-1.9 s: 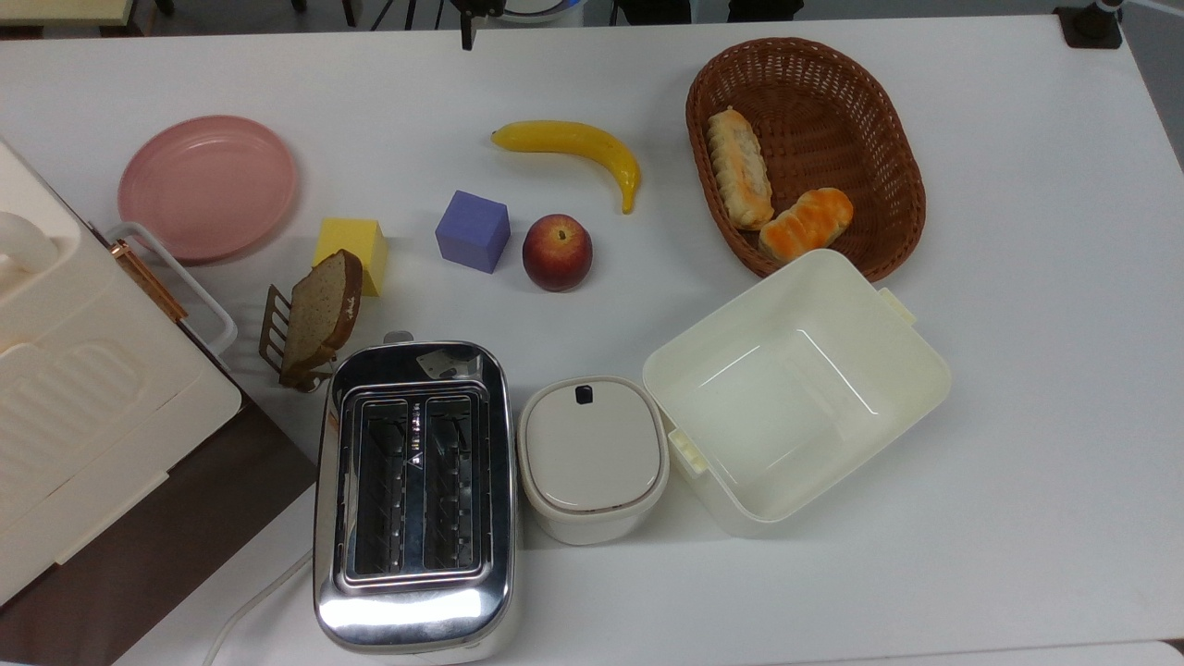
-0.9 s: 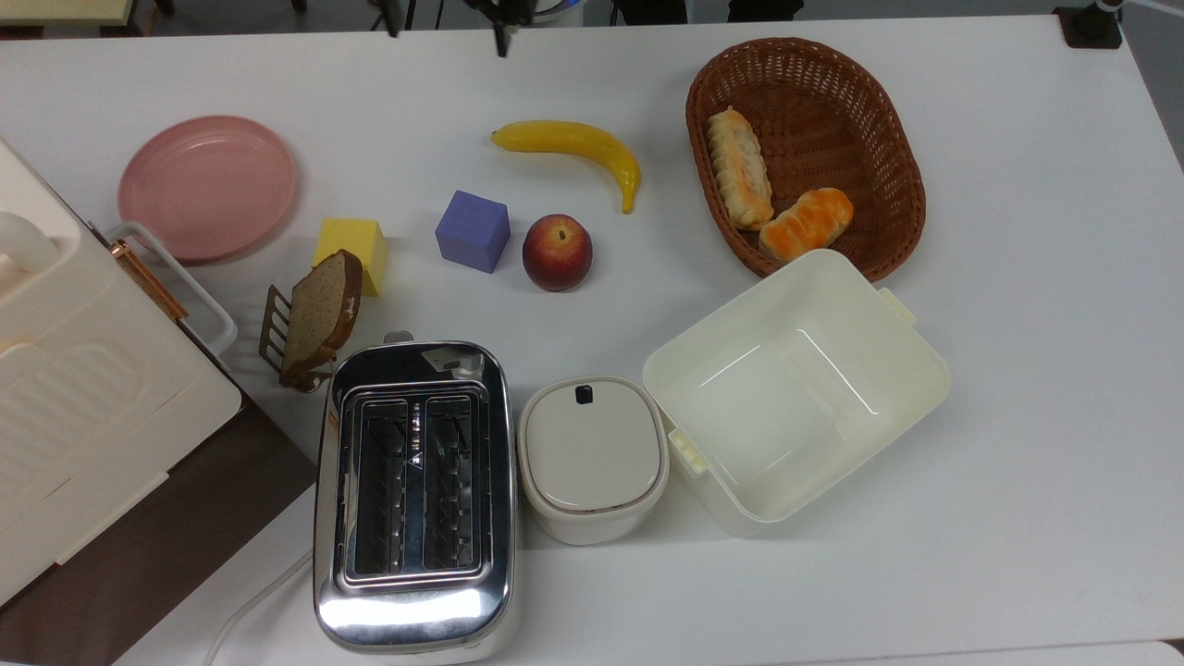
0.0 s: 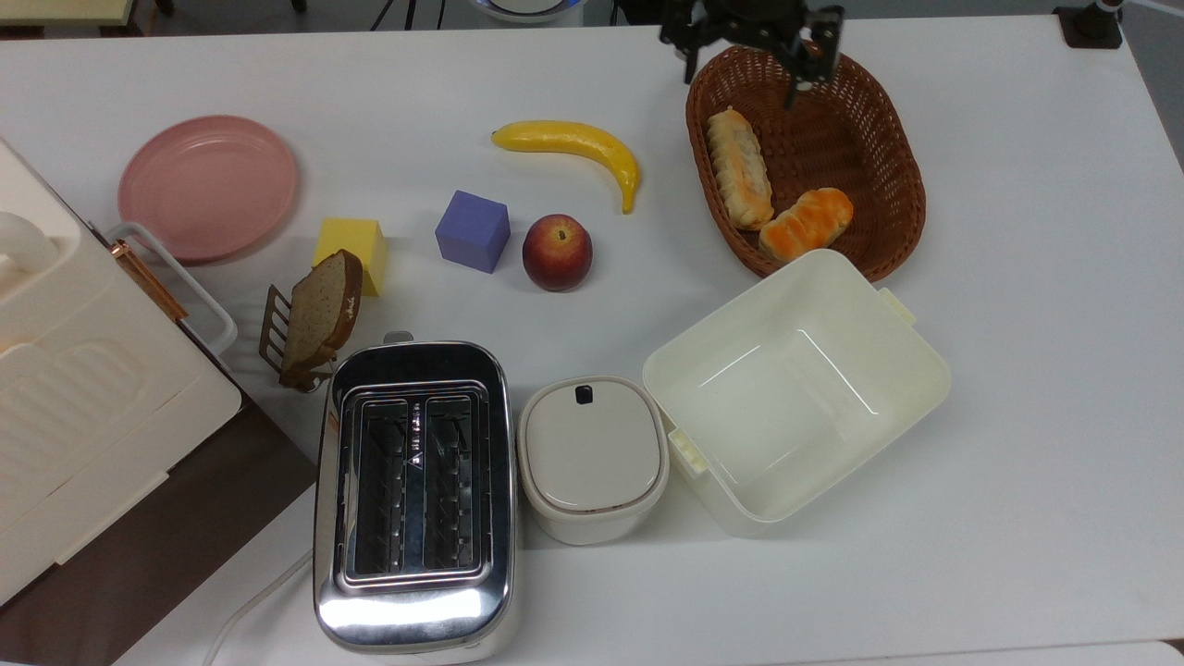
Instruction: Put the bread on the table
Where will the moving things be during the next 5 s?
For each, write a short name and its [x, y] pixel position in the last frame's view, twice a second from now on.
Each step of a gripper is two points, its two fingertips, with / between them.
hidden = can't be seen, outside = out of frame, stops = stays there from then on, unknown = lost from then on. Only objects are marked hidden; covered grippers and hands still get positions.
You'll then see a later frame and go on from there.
orange-topped bread roll: [807, 224] [807, 224] [807, 224] [807, 224] [807, 224] [807, 224] [807, 224] [807, 224] [798, 224] [814, 207] [759, 192]
gripper: [694, 81]/[783, 105] [739, 170]/[818, 204] [754, 156]/[814, 207] [792, 126]/[853, 173] [789, 151]/[851, 195] [788, 178]/[852, 218] [783, 190]/[849, 229] [777, 196]/[840, 236] [788, 222]/[809, 235] [819, 195]/[831, 201] [787, 166]/[798, 172]

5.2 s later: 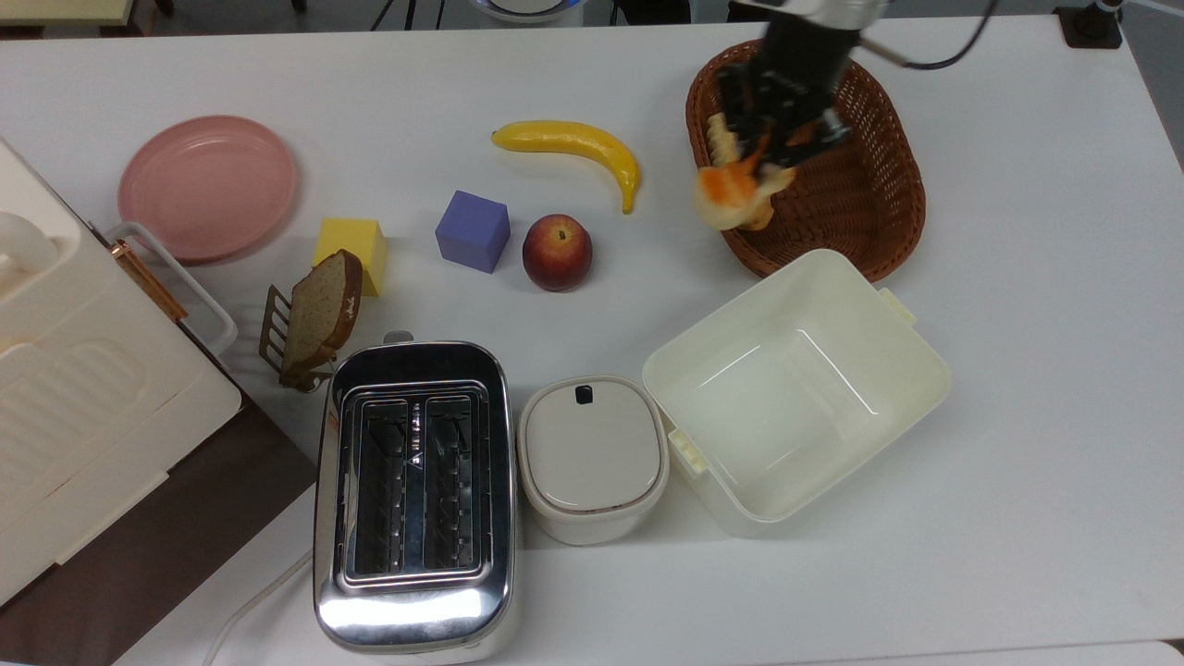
orange-topped bread roll: [742, 187] [589, 235] [574, 246] [606, 306] [626, 324] stops
gripper: [733, 181]/[743, 188] [594, 227]/[603, 235] [574, 239]/[591, 256] [558, 208]/[617, 267] [530, 187]/[592, 246] [465, 62]/[549, 112] [465, 62]/[549, 112] [465, 62]/[549, 112] [342, 29]/[440, 62] [293, 6]/[396, 27] [329, 22]/[433, 42]

